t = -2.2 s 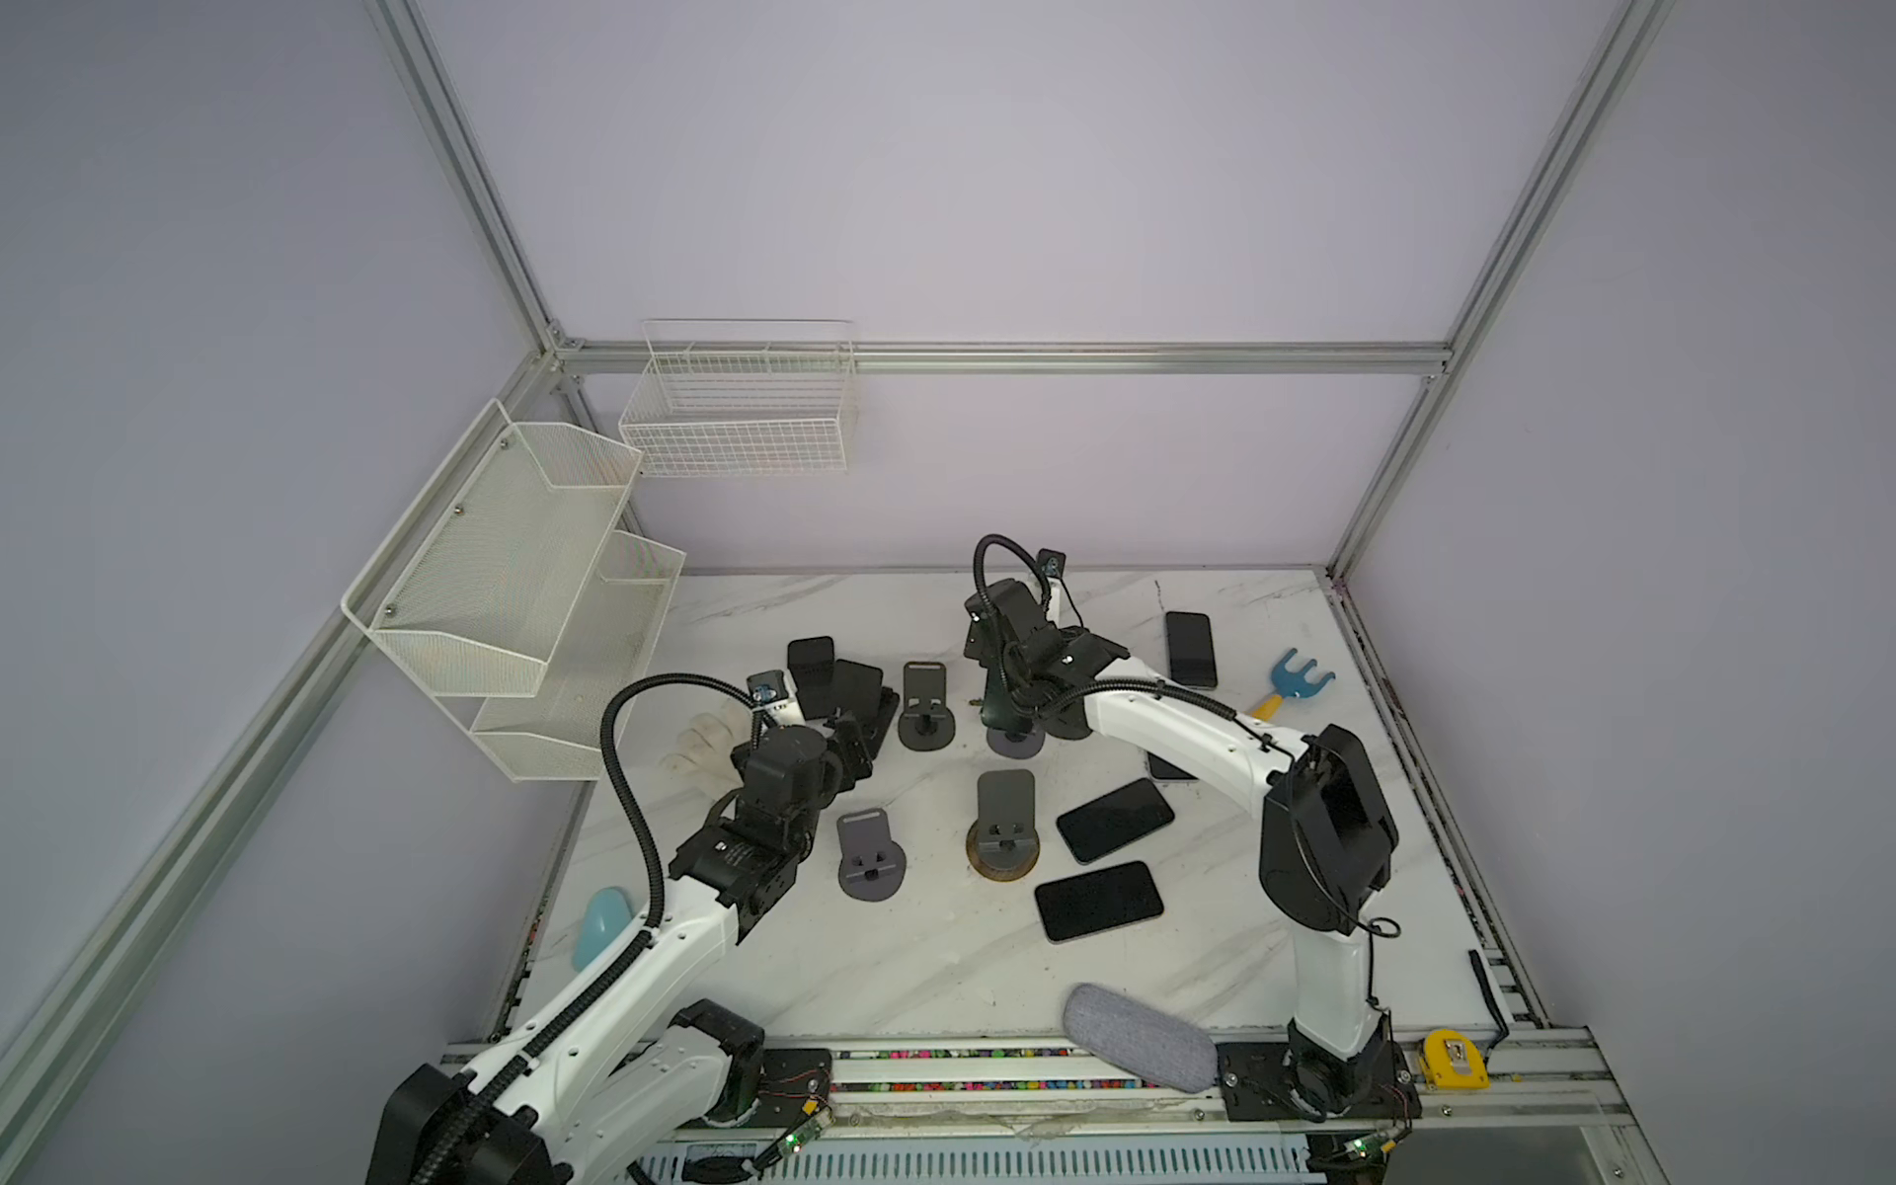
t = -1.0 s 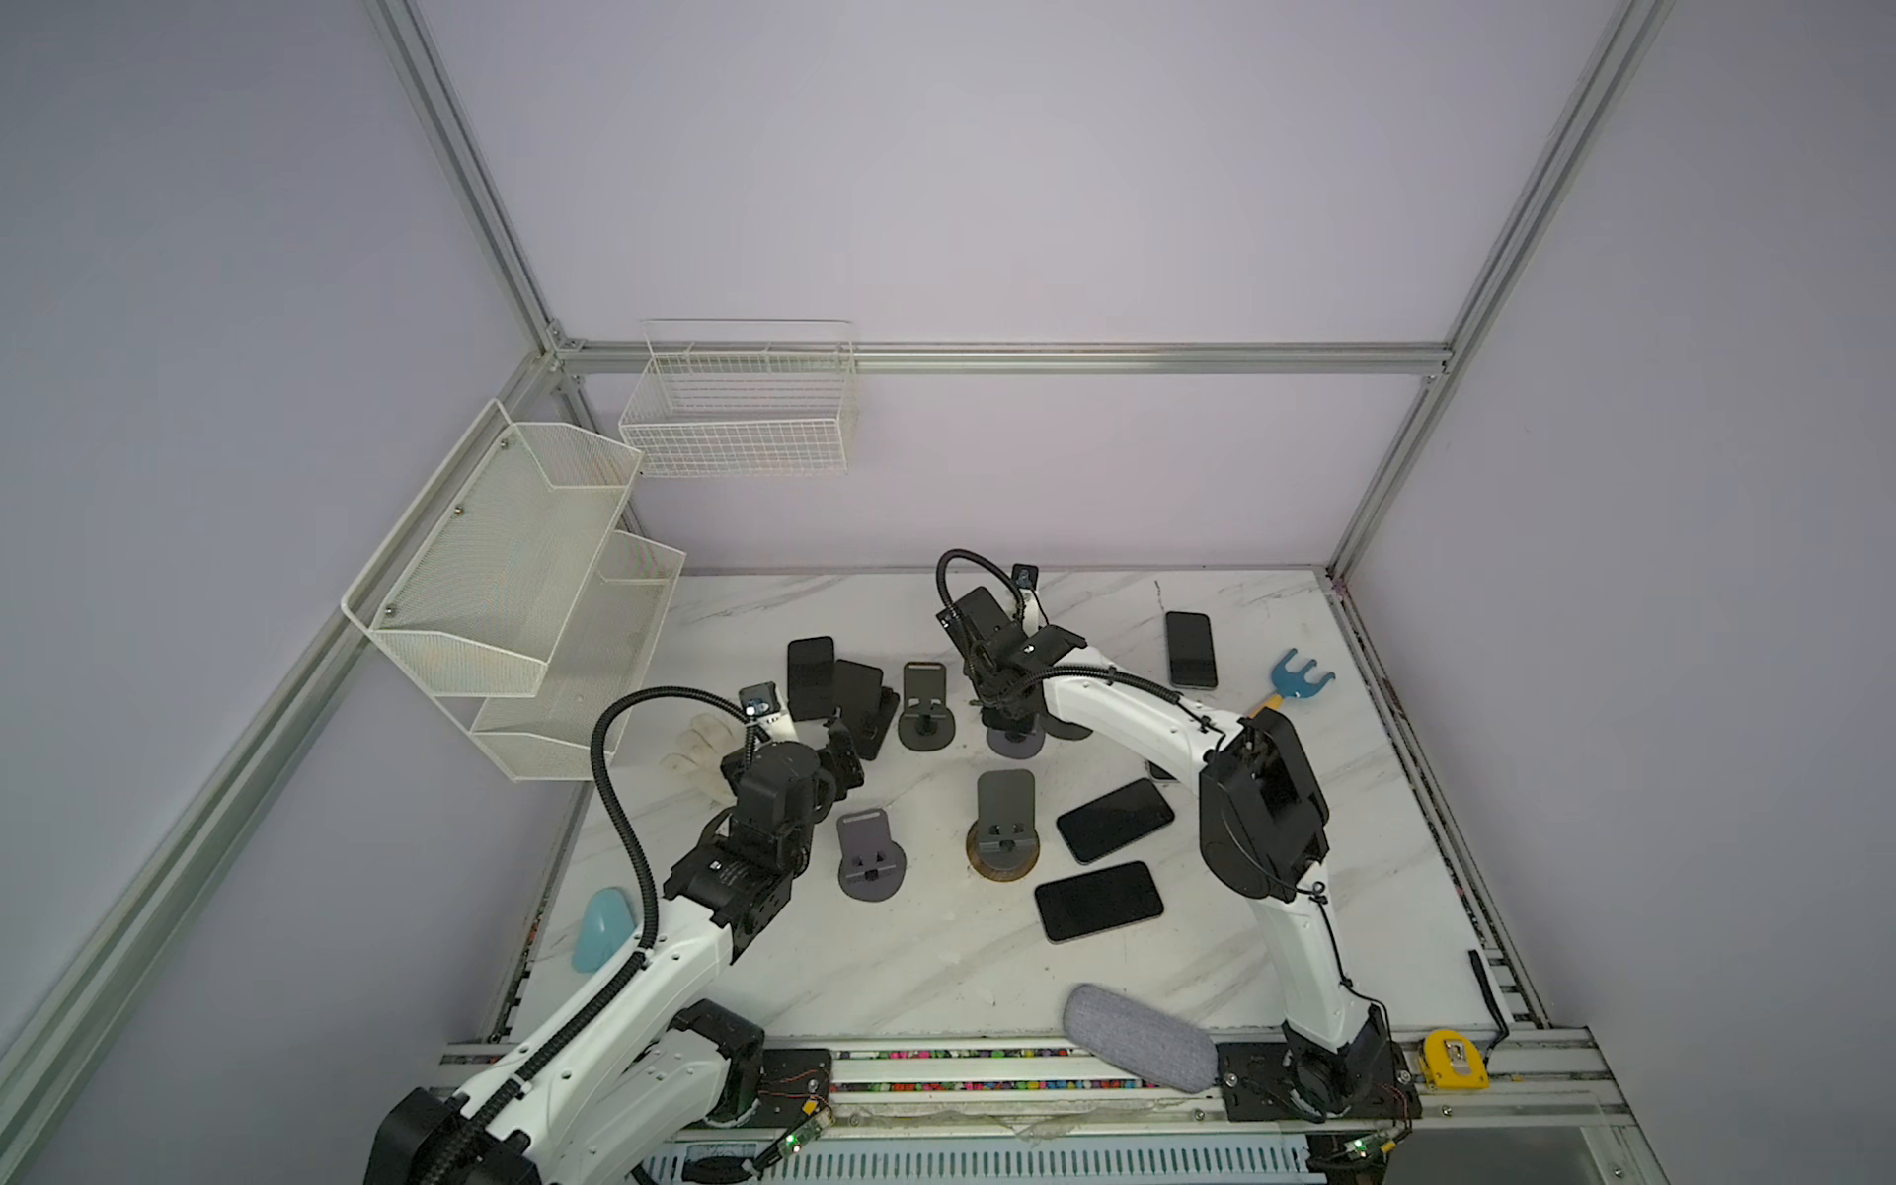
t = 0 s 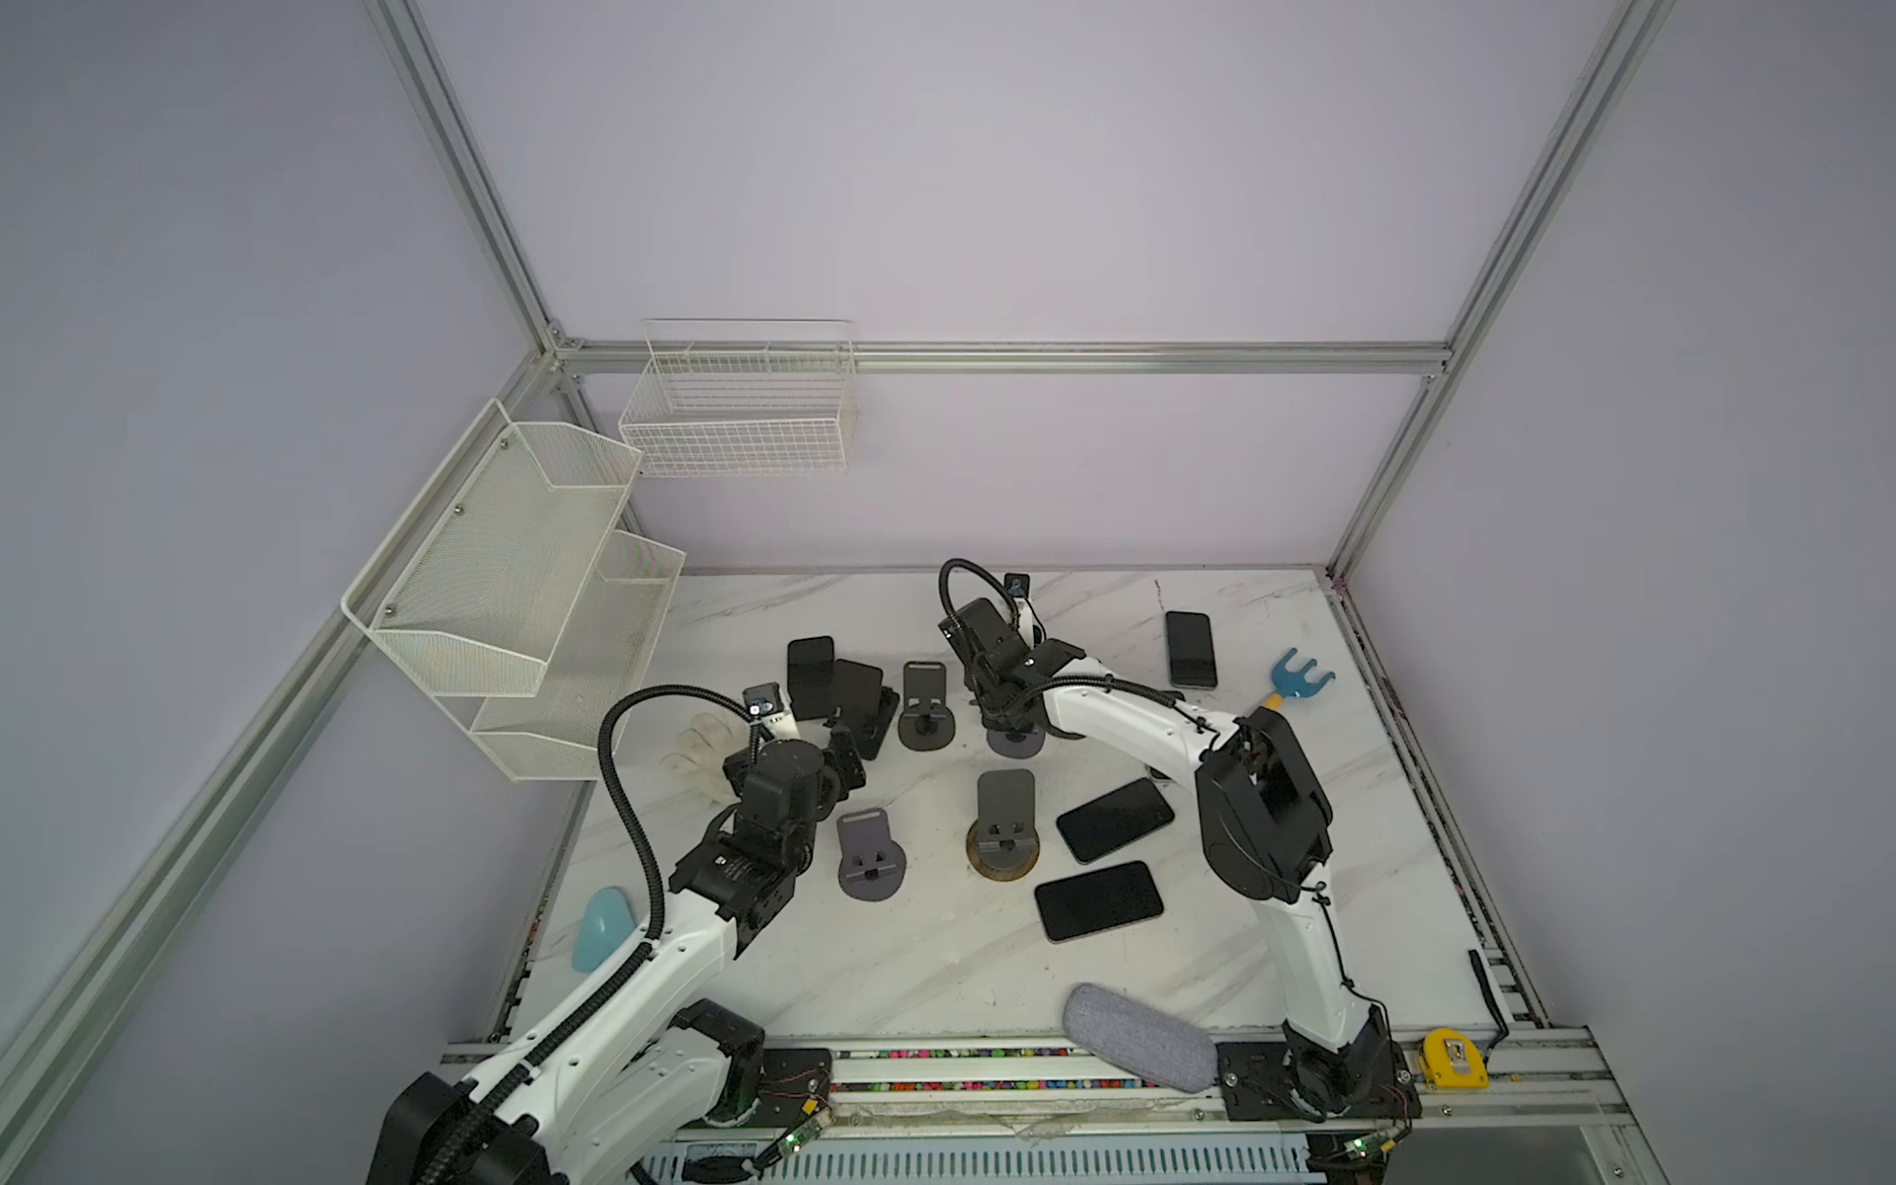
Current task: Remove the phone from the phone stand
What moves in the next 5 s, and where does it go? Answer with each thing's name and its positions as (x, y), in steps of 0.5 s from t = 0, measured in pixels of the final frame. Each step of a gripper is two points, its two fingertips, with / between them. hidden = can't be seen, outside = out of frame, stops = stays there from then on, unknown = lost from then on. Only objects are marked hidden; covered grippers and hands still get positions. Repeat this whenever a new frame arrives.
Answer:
black smartphone: (1013, 699) (1025, 676) (1062, 673) (1203, 752) (1206, 856) (1203, 858) (1200, 859) (1200, 855) stops
robot's right gripper: (987, 650)/(1039, 654) (988, 643)/(1041, 644) (1040, 613)/(1099, 617) (1183, 696)/(1244, 712) (1184, 804)/(1243, 824) (1187, 826)/(1243, 847) (1176, 824)/(1231, 839) stops

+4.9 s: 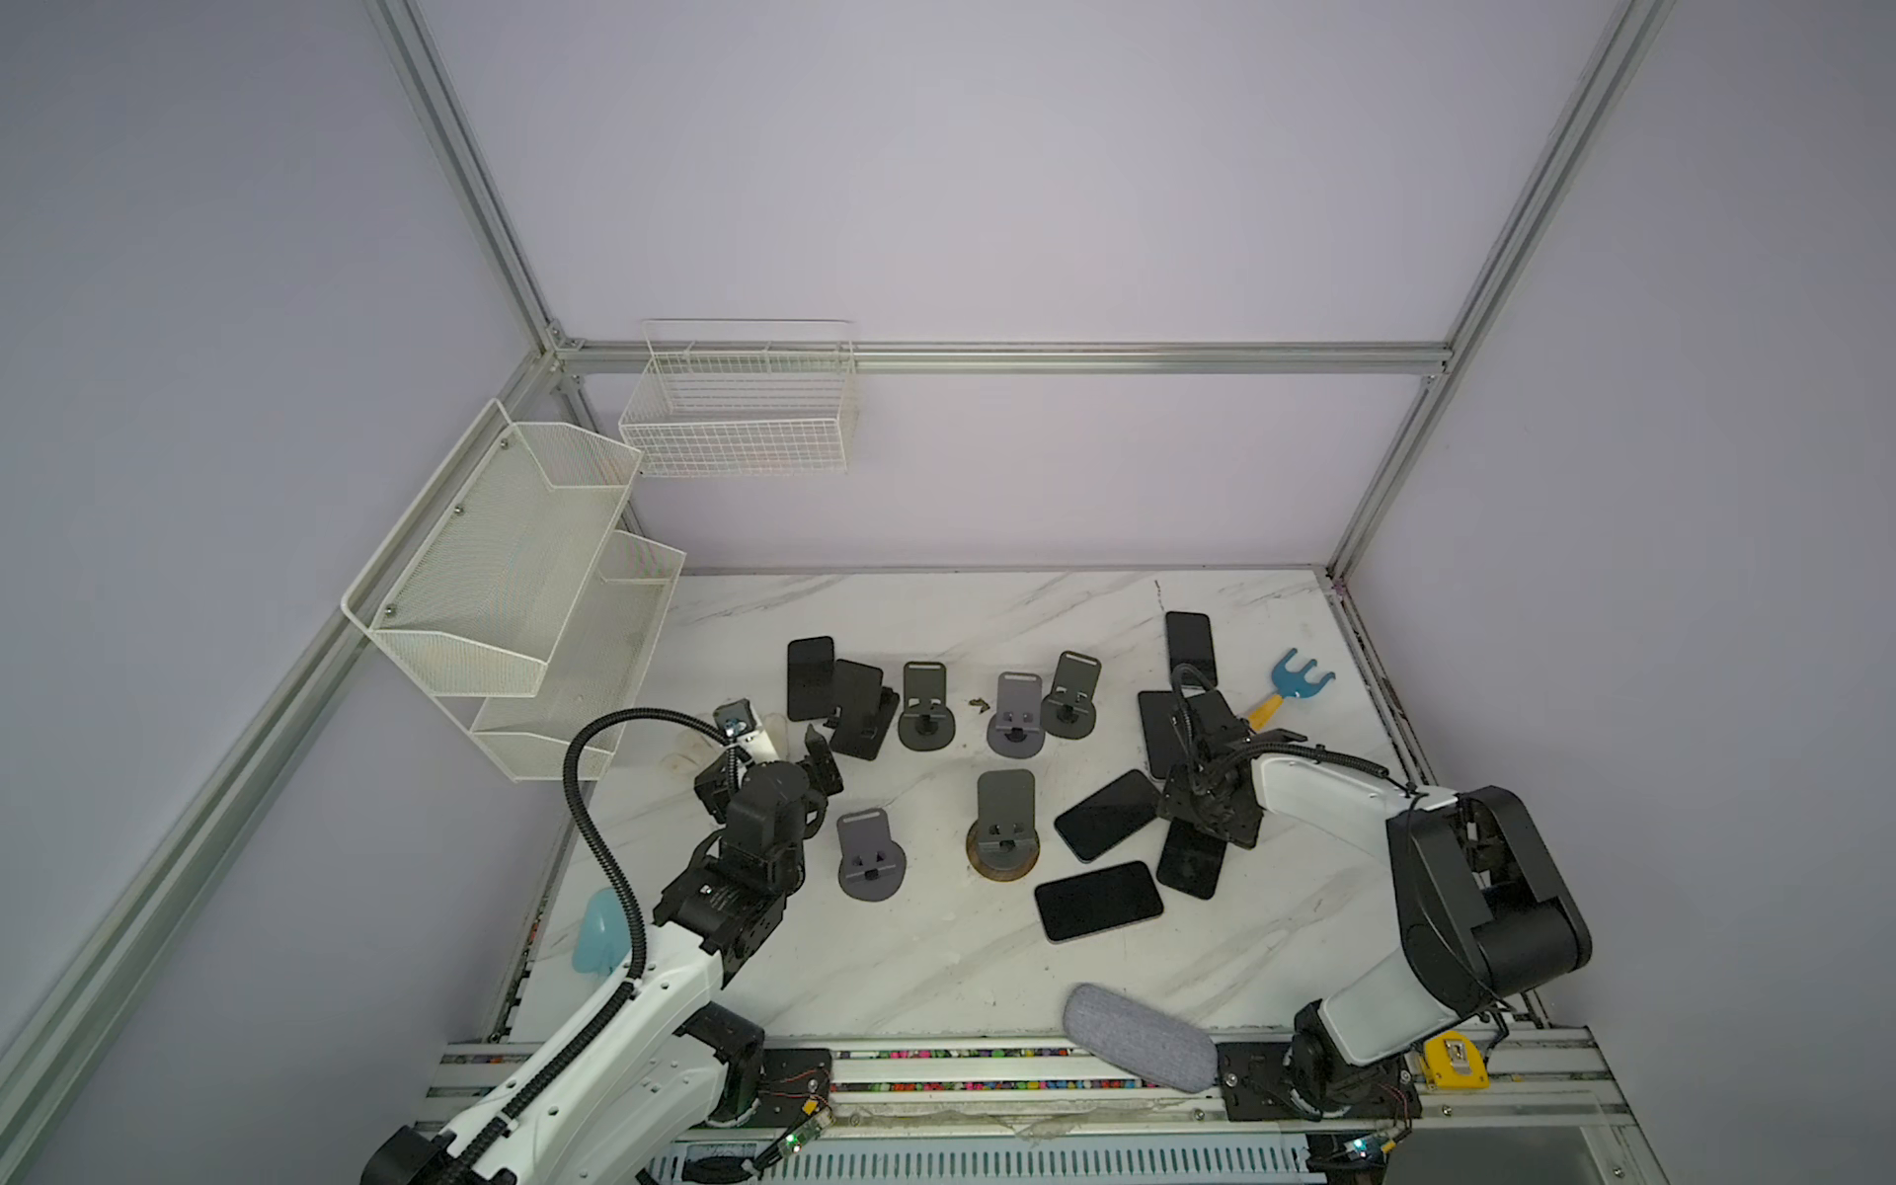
robot's left gripper: (732, 753)/(810, 729) (734, 753)/(811, 729) (737, 754)/(814, 730) (741, 755)/(818, 733) (745, 756)/(821, 735) (745, 756)/(822, 734) (723, 747)/(805, 724) (688, 753)/(767, 725) (716, 758)/(793, 754) stops
robot's right gripper: (1175, 810)/(1228, 829) (1175, 810)/(1228, 829) (1175, 810)/(1228, 829) (1175, 811)/(1228, 829) (1174, 810)/(1231, 830) (1173, 809)/(1237, 831) (1213, 705)/(1283, 741) (1256, 680)/(1333, 707) (1215, 695)/(1293, 699) (1210, 688)/(1278, 695) (1211, 675)/(1280, 682)

